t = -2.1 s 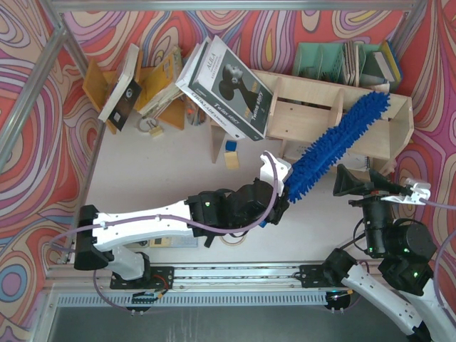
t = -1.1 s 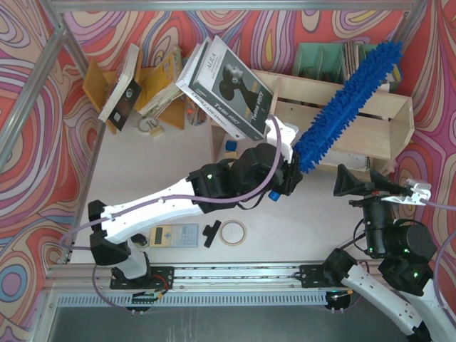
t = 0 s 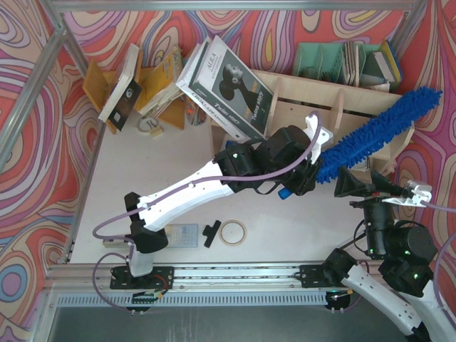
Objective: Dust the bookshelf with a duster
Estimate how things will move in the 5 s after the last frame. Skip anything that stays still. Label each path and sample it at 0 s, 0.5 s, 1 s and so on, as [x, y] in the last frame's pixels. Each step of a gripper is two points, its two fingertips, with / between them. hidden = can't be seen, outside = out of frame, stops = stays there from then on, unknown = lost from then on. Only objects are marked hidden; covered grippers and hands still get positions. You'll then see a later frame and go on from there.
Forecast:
blue microfiber duster: [364, 140] [341, 150] [328, 161] [325, 164] [323, 165] [324, 166] [324, 168] [325, 169] [341, 160] [326, 164] [322, 170]
robot's left gripper: [308, 182]/[314, 187] [290, 192]/[297, 197] [279, 211]/[286, 215] [282, 209]/[289, 213] [281, 209]/[288, 213] [281, 210]/[288, 214] [281, 211]/[287, 216] [281, 212]/[287, 216] [292, 209]/[299, 214] [282, 209]/[289, 214] [281, 211]/[288, 215]
robot's right gripper: [343, 166]/[371, 169] [343, 166]/[370, 169] [343, 166]/[370, 169] [343, 166]/[370, 169] [343, 166]/[370, 169] [342, 165]/[370, 169] [340, 163]/[368, 167] [344, 163]/[372, 167] [359, 158]/[386, 163] [355, 157]/[382, 162] [352, 156]/[380, 161]

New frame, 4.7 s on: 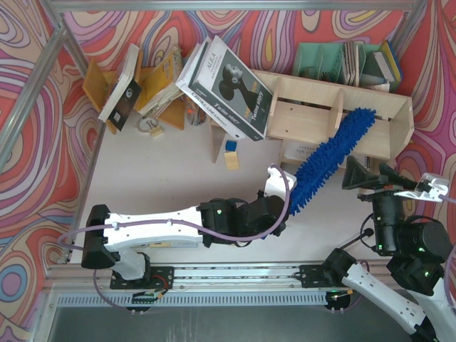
blue microfiber duster: [323, 170] [322, 170] [321, 172] [319, 183] [309, 194] [306, 204] [306, 209] [307, 210] [310, 197] [299, 181] [286, 178]
robot's left gripper: [280, 212]/[287, 216] [283, 208]/[290, 212] [276, 214]/[283, 219] [270, 223]/[276, 229] [251, 231]/[256, 237] [249, 237]/[254, 244] [248, 237]/[253, 244] [252, 239]/[257, 245] [258, 231]/[263, 237] [260, 219]/[265, 224] [250, 215]/[257, 218]

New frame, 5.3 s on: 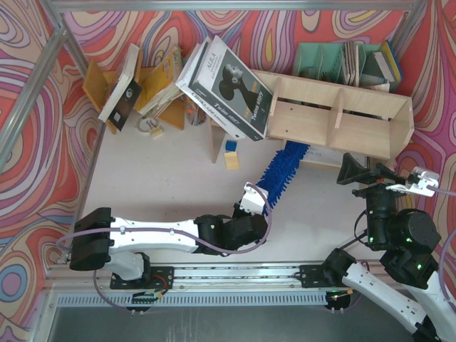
blue microfiber duster: [279, 176] [289, 178] [299, 179] [308, 179] [317, 179] [315, 181] [323, 182] [328, 188] [327, 186] [326, 183] [325, 179]
robot's left gripper: [250, 216]/[257, 219] [250, 214]/[257, 217] [264, 216]/[271, 220] [246, 213]/[253, 217] [270, 214]/[276, 219] [270, 217]/[276, 222] [282, 216]/[287, 221] [280, 222]/[285, 228] [279, 220]/[284, 226] [280, 216]/[285, 222] [285, 211]/[290, 217]

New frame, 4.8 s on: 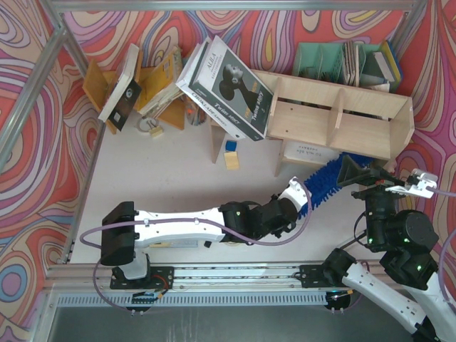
blue microfiber duster: [326, 182] [324, 177] [320, 177] [310, 177] [286, 175] [288, 172] [313, 177] [318, 180] [320, 178] [329, 179] [328, 185]
robot's left gripper: [282, 214]/[287, 220] [285, 209]/[291, 214] [283, 204]/[289, 210] [277, 208]/[283, 213] [250, 207]/[257, 210] [258, 207]/[265, 211] [287, 213]/[293, 218] [285, 216]/[290, 221] [278, 208]/[284, 213] [292, 213]/[297, 218] [285, 221]/[290, 227]

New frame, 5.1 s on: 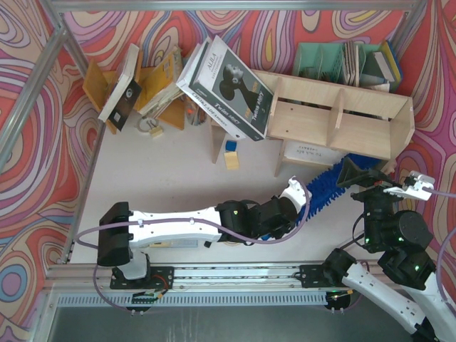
blue microfiber duster: [328, 187] [329, 189] [313, 186] [278, 173] [284, 168] [288, 165] [289, 166] [298, 172] [292, 182] [269, 190] [244, 199]
robot's left gripper: [284, 220]/[289, 226] [281, 224]/[286, 229] [269, 218]/[274, 224] [248, 209]/[255, 213] [256, 210]/[263, 214] [259, 211]/[265, 214] [259, 209]/[266, 212] [265, 215]/[272, 220] [256, 217]/[262, 223] [222, 227]/[228, 232] [198, 235]/[204, 240]
robot's right gripper: [348, 159]/[375, 169] [348, 159]/[375, 169] [345, 159]/[373, 168] [343, 157]/[370, 167] [343, 157]/[370, 167] [346, 158]/[374, 168] [342, 162]/[370, 170] [342, 162]/[370, 170] [342, 159]/[370, 168] [338, 156]/[367, 164] [336, 155]/[366, 162]

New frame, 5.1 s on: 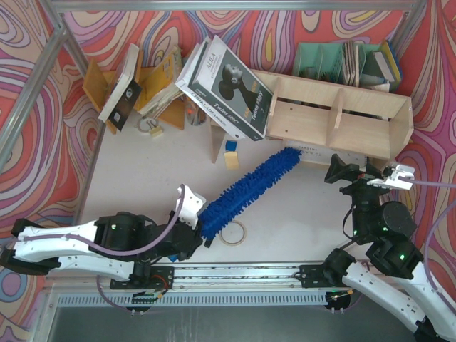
blue microfiber duster: [239, 200] [206, 189] [206, 178] [213, 171] [213, 169] [214, 169] [214, 169] [212, 166] [212, 167] [211, 169] [202, 166]
robot's left gripper: [195, 236]/[201, 240] [173, 227]/[180, 231] [190, 220]/[197, 223] [199, 213]/[206, 214] [198, 214]/[206, 215] [195, 221]/[202, 222] [193, 210]/[200, 212] [195, 217]/[202, 218] [192, 209]/[199, 210] [192, 216]/[199, 217] [186, 204]/[193, 205]

